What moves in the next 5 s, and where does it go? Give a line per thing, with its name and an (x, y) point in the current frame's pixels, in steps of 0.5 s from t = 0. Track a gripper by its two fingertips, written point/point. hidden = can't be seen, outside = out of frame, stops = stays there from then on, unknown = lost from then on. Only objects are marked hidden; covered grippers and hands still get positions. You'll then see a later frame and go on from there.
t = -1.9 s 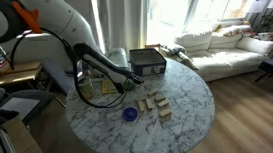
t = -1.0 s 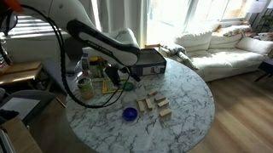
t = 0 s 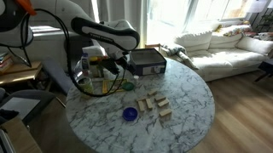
small clear bottle with white cap: (136, 82) (136, 82) (136, 82) (136, 82) (136, 82) (135, 80) (131, 71) (119, 56) (105, 47) (94, 47) (88, 50)
gripper: (134, 75)/(126, 70) (132, 78)/(124, 73) (133, 80)/(124, 75) (139, 78)/(130, 73) (141, 81)/(135, 77) (139, 81)/(136, 79) (134, 71)/(130, 69) (125, 52)/(121, 51) (107, 44)/(102, 44) (99, 43)/(94, 43) (89, 46)/(84, 46)

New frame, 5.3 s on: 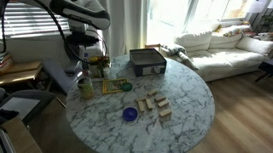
small clear bottle with white cap: (83, 52) (85, 55) (85, 60) (85, 67) (85, 73) (86, 77) (86, 78) (86, 80) (86, 81) hidden hidden
gripper: (85, 49)/(80, 49) (87, 50)/(82, 51) (88, 57)/(83, 57) (86, 61)/(81, 62) (87, 65)/(83, 66) (88, 68)/(84, 69) (89, 67)/(84, 68) (88, 68)/(82, 70) (90, 66)/(78, 69) (87, 66)/(74, 68) (84, 62)/(70, 63)

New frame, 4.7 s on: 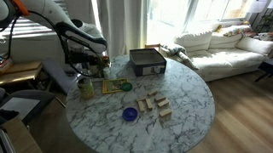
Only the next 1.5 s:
gripper: (85, 65)/(71, 66) (87, 58)/(72, 59) (90, 55)/(75, 55) (89, 50)/(75, 47)

